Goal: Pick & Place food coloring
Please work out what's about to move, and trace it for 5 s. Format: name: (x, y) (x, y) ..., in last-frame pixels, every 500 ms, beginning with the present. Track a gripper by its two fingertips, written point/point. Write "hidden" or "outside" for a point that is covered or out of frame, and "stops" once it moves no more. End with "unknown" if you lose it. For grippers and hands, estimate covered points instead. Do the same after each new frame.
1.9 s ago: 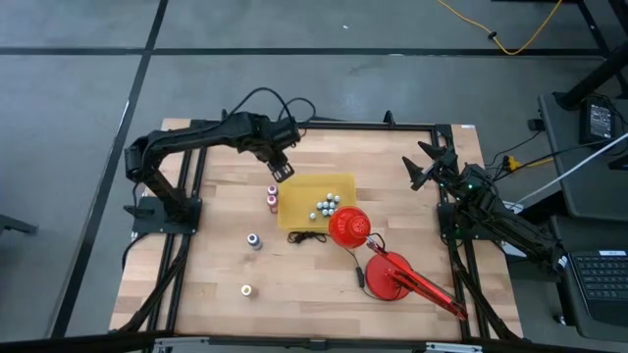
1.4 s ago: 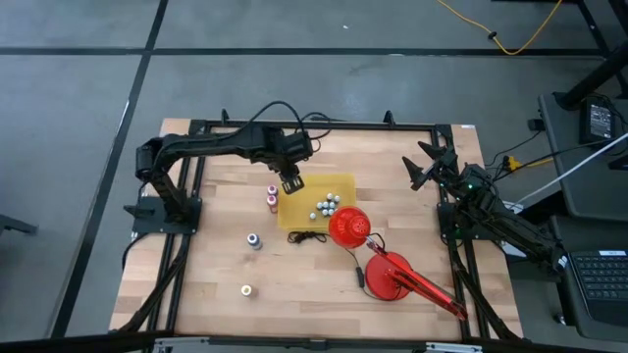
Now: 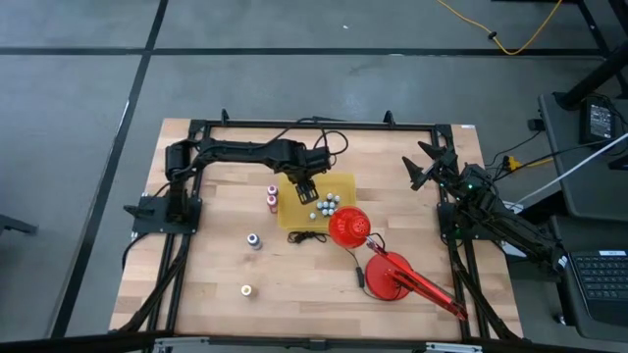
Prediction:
robot's left gripper: (304, 175)/(309, 185) (303, 169)/(309, 182) (273, 142)/(288, 153) (251, 151)/(269, 156) (258, 171)/(275, 173) (264, 182)/(281, 186) (263, 185)/(280, 190) (266, 186)/(277, 189) (267, 184)/(273, 186) (263, 174)/(270, 176) (271, 167)/(278, 169)

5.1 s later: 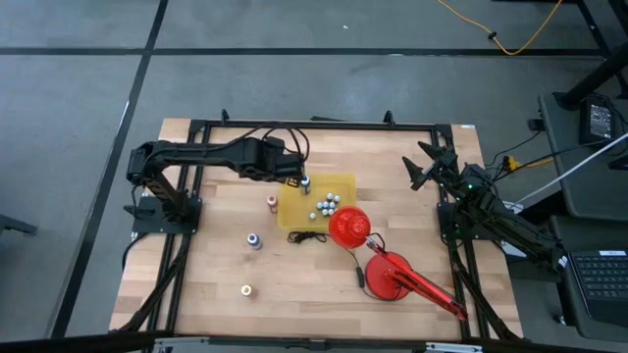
robot's left gripper: (274, 167)/(281, 169) (289, 179)/(295, 181) (288, 179)/(295, 183) (284, 173)/(295, 179) (274, 173)/(282, 192) (274, 189)/(274, 208) (274, 192)/(272, 211) (273, 195)/(272, 210) (274, 198)/(273, 206) (267, 195)/(267, 203) (269, 193)/(271, 201)

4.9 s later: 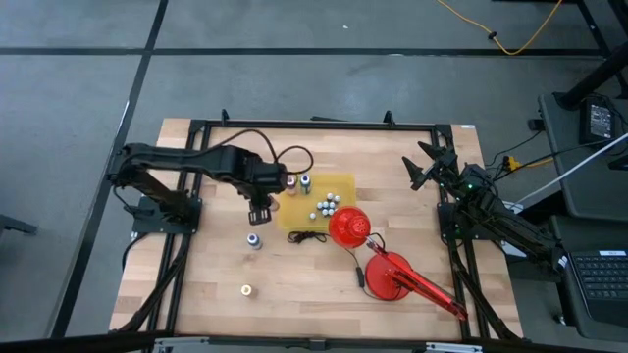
red food coloring bottle: (272, 202) (291, 199) hidden hidden hidden hidden hidden (303, 196) stops
robot's left gripper: (267, 194)/(268, 202) (286, 191)/(288, 199) (301, 191)/(301, 199) (306, 190)/(306, 197) (305, 190)/(305, 199) (304, 183)/(305, 196) (275, 171)/(286, 185) (248, 194)/(265, 204) (244, 231)/(261, 238) (247, 235)/(263, 243) (251, 235)/(262, 241)

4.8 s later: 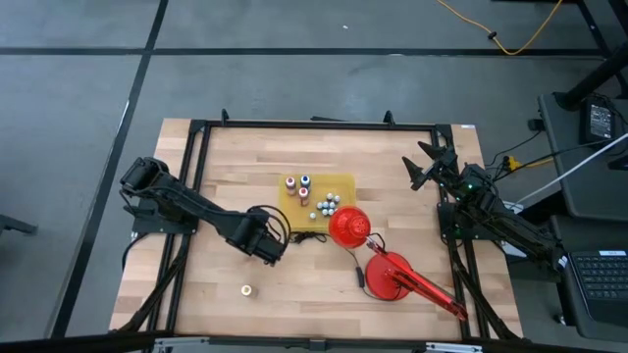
robot's left gripper: (249, 234)/(264, 242) (253, 237)/(260, 240) (254, 231)/(261, 234) (267, 205)/(274, 210) (284, 194)/(290, 199) (289, 194)/(294, 200) (291, 194)/(296, 200) (291, 192)/(297, 200) (283, 184)/(293, 195) (264, 201)/(281, 209) (255, 238)/(273, 243)

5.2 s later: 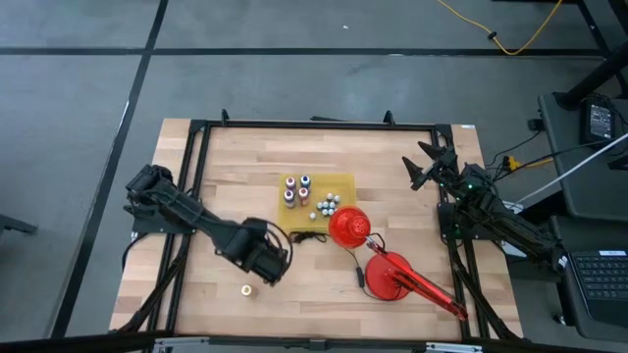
robot's left gripper: (249, 251)/(268, 256) (243, 281)/(261, 285) (240, 282)/(258, 286) (238, 283)/(256, 287) (241, 286)/(260, 290) (244, 286)/(255, 289) (252, 273)/(259, 276) (264, 226)/(271, 231) (283, 200)/(288, 206) (296, 202)/(300, 208) (297, 208)/(300, 215)

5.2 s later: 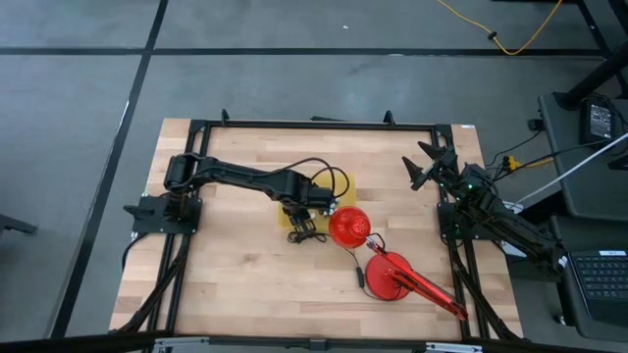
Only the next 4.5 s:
robot's left gripper: (296, 207)/(300, 215) (295, 206)/(301, 220) (294, 198)/(298, 221) (270, 174)/(273, 200) (240, 155)/(253, 175) (245, 156)/(257, 175) (242, 158)/(251, 179) (241, 161)/(249, 182) (239, 156)/(248, 177) (239, 156)/(249, 176)

